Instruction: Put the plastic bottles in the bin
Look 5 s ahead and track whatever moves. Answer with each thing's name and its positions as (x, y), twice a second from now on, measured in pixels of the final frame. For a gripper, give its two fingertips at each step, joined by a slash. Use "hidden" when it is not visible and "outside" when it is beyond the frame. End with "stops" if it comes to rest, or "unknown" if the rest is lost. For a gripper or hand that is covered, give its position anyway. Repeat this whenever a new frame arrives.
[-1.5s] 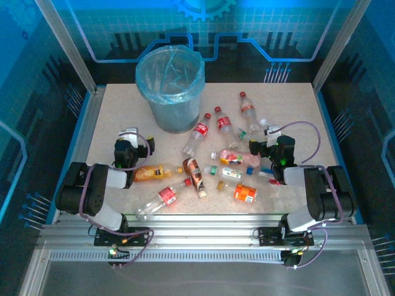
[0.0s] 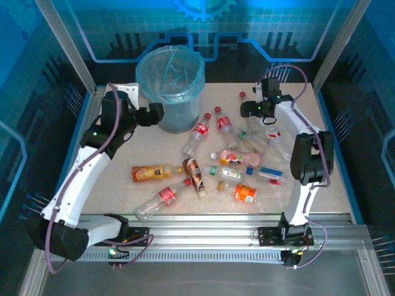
clear cola bottle with faded red label: (249, 113) (249, 113) (247, 112) (244, 110) (242, 109) (240, 108) (238, 112) (235, 117) (222, 106) (194, 70) (172, 45)
robot's left gripper: (139, 106)/(160, 106) (159, 92)/(178, 95) (163, 89)/(181, 93) (169, 79)/(185, 80) (198, 83)/(212, 83) (218, 84)/(229, 85) (220, 83)/(229, 84) (221, 83)/(227, 84) (221, 82)/(226, 83) (196, 56)/(201, 56) (138, 9)/(144, 7)
robot's right gripper: (244, 112)/(261, 112) (239, 115)/(254, 114) (239, 115)/(250, 114) (243, 103)/(252, 103) (247, 100)/(255, 99) (238, 117)/(245, 112) (235, 129)/(241, 124) (234, 132)/(239, 127) (232, 134)/(237, 128) (235, 122)/(252, 112) (227, 112)/(245, 103)

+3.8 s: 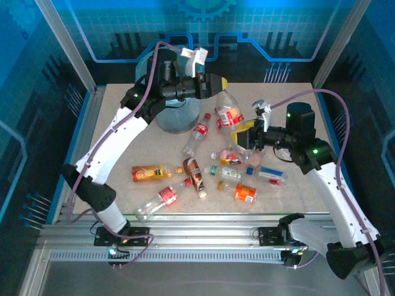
clear cola bottle with faded red label: (233, 120) (205, 84) (177, 48) (175, 58) (178, 74) (181, 86) (179, 90) (177, 94) (174, 99) (174, 99) hidden
robot's left gripper: (222, 83)/(226, 83) (215, 76)/(220, 77) (137, 10)/(144, 8) (151, 31)/(156, 29) (159, 52)/(164, 50) (165, 61)/(170, 60) (168, 65)/(174, 63) (165, 57)/(175, 55) (163, 45)/(176, 43) (171, 37)/(186, 36) (198, 58)/(213, 61)
robot's right gripper: (233, 134)/(237, 128) (231, 132)/(245, 121) (235, 110)/(255, 100) (212, 113)/(230, 104) (206, 116)/(223, 107) (204, 115)/(221, 106) (201, 114)/(217, 106) (202, 115)/(218, 107) (240, 112)/(259, 108) (272, 125)/(291, 127) (275, 132)/(294, 133)

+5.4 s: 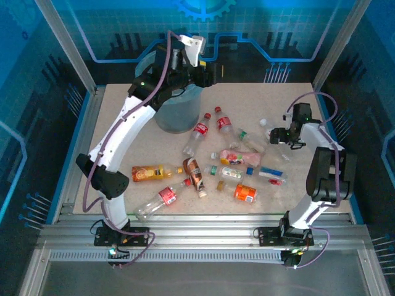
clear water bottle with white cap: (276, 142) (280, 140) (281, 139) (284, 136) (265, 118) (235, 96) (222, 98) (220, 98) (212, 92) (183, 64) (171, 57)
robot's left gripper: (205, 65)/(220, 68) (207, 68)/(222, 72) (207, 70)/(222, 73) (207, 69)/(222, 73) (207, 70)/(222, 74) (205, 70)/(216, 69) (208, 67)/(215, 66) (202, 74)/(209, 73) (201, 73)/(206, 73) (164, 51)/(169, 49) (148, 30)/(153, 28)
robot's right gripper: (274, 140)/(293, 141) (276, 143)/(291, 144) (277, 142)/(291, 144) (278, 142)/(289, 144) (272, 122)/(283, 122) (233, 109)/(241, 103) (222, 109)/(229, 102) (220, 109)/(228, 102) (215, 113)/(228, 100) (215, 109)/(232, 94) (210, 107)/(227, 93)

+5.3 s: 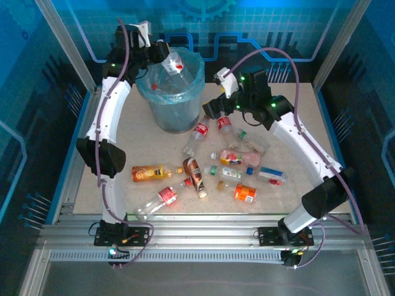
clear water bottle with white cap: (177, 68) (177, 83) (174, 96) (174, 96) (174, 96) hidden (174, 96) stops
clear cola bottle with red label: (226, 128) (226, 128) (226, 128) (226, 128) (226, 128) (226, 128) (226, 128) (226, 128) (226, 128) (228, 123) (234, 113)
robot's left gripper: (161, 49)/(166, 48) (165, 56)/(176, 54) (165, 56)/(176, 54) (163, 56)/(174, 55) (174, 81)/(187, 85) (175, 138)/(186, 144) (174, 147)/(186, 154) (178, 143)/(190, 149) (179, 141)/(190, 148) (179, 134)/(191, 141) (183, 111)/(197, 117)
robot's right gripper: (205, 105)/(221, 92) (201, 107)/(217, 93) (201, 107)/(216, 94) (203, 105)/(219, 94) (228, 125)/(246, 119) (238, 150)/(254, 147) (227, 136)/(241, 134) (222, 131)/(236, 129) (221, 136)/(235, 133) (223, 137)/(233, 135) (231, 119)/(241, 118)

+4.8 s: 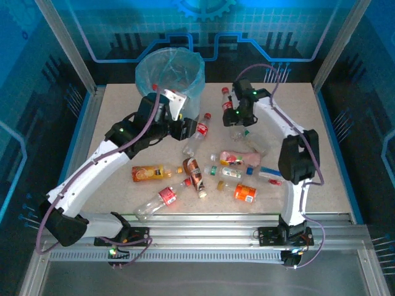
clear water bottle with white cap: (174, 96) hidden hidden hidden hidden hidden (174, 96) (174, 96) (174, 91) (173, 87) (173, 86)
clear cola bottle with red label: (231, 115) (239, 110) (223, 120) (218, 123) (206, 107) (188, 92) (170, 77) (174, 87) (175, 95) (175, 98) (175, 99)
robot's left gripper: (182, 117)/(195, 123) (183, 105)/(199, 109) (201, 96)/(211, 97) (207, 96)/(212, 97) (195, 87)/(200, 87) (144, 27)/(152, 27) (156, 51)/(163, 51) (169, 71)/(175, 71) (171, 81)/(177, 82) (168, 79)/(178, 80) (165, 67)/(175, 67)
robot's right gripper: (227, 124)/(237, 123) (234, 122)/(243, 121) (221, 134)/(226, 129) (218, 140)/(221, 133) (216, 140)/(228, 125) (222, 120)/(240, 106) (220, 120)/(238, 108) (218, 121)/(237, 111) (217, 122)/(234, 112) (215, 123)/(233, 113) (213, 121)/(230, 112)

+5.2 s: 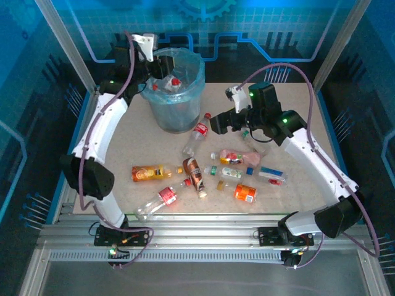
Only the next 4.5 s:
clear cola bottle with red label: (197, 136) (197, 136) (197, 136) (197, 136) (199, 134) (202, 133) (208, 128) (215, 123) (218, 120) (212, 118)
robot's left gripper: (160, 59)/(171, 60) (149, 70)/(161, 72) (141, 118)/(157, 125) (141, 128)/(158, 133) (136, 125)/(153, 129) (133, 119)/(151, 122) (128, 106)/(146, 108) (147, 92)/(161, 92) (192, 82)/(204, 84) (204, 87)/(211, 88)
robot's right gripper: (211, 121)/(228, 113) (208, 123)/(227, 120) (189, 143)/(208, 142) (185, 143)/(204, 145) (189, 142)/(202, 145) (196, 140)/(204, 142) (201, 136)/(209, 139) (212, 131)/(219, 133) (215, 131)/(222, 131) (210, 131)/(215, 129)

